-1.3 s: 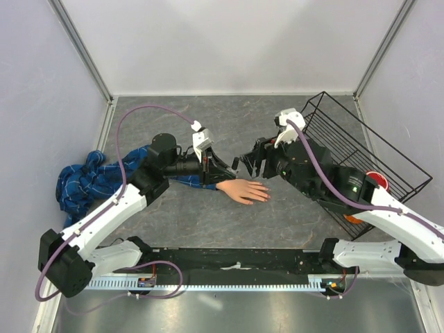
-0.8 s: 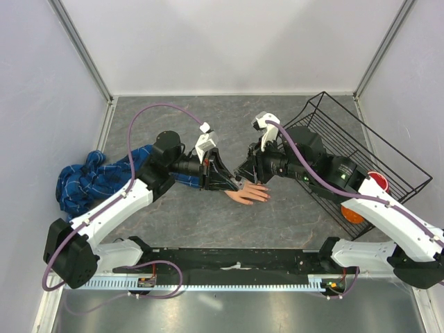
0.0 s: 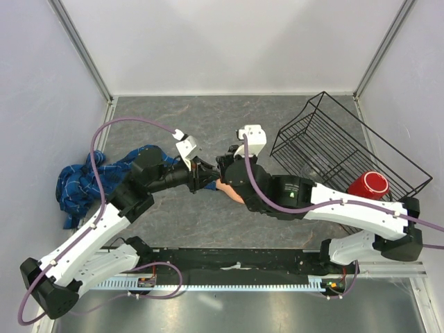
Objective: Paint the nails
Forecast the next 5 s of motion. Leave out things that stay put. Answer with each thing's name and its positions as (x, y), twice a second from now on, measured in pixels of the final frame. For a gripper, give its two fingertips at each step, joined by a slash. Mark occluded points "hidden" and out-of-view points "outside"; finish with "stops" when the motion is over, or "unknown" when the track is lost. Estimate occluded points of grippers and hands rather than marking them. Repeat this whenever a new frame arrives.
nail polish bottle with black cap: hidden (221, 167) (236, 173) (237, 180) (237, 185) (237, 187) hidden (237, 179) (237, 180) (237, 182) hidden
robot's left gripper: (220, 170)/(221, 172) (226, 165)/(227, 167) (237, 182)/(237, 184) (238, 187)/(237, 189) (237, 193)/(237, 195) (236, 184)/(236, 186) (228, 174)/(229, 175) (238, 182)/(238, 184) (238, 190)/(238, 192) (236, 181)/(237, 184) (227, 170)/(228, 172)
robot's right gripper: (222, 158)/(222, 158) (220, 165)/(239, 158) (230, 183)/(240, 173) (233, 186)/(243, 173) (234, 184)/(236, 180) (232, 174)/(234, 172) (225, 159)/(228, 159) (231, 170)/(244, 162) (234, 184)/(238, 179) (235, 173)/(235, 173) (228, 163)/(228, 163)

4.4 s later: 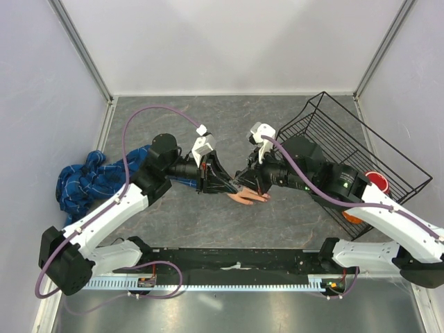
nail polish bottle with black cap: (237, 182) hidden (232, 167) (234, 173) (236, 179) (237, 179) hidden hidden hidden hidden (294, 206)
robot's left gripper: (238, 188)/(237, 190) (228, 172)/(229, 174) (230, 170)/(231, 172) (238, 182)/(237, 184) (238, 185)/(238, 187) (234, 166)/(238, 187) (215, 147)/(228, 166) stops
robot's right gripper: (236, 179)/(236, 179) (228, 165)/(228, 165) (223, 166)/(239, 162) (236, 174)/(246, 168) (235, 174)/(240, 171) (251, 167)/(251, 167) (295, 179)/(295, 179) (294, 187)/(294, 187) (296, 200)/(296, 200) (295, 202)/(299, 203) (278, 188)/(298, 193)

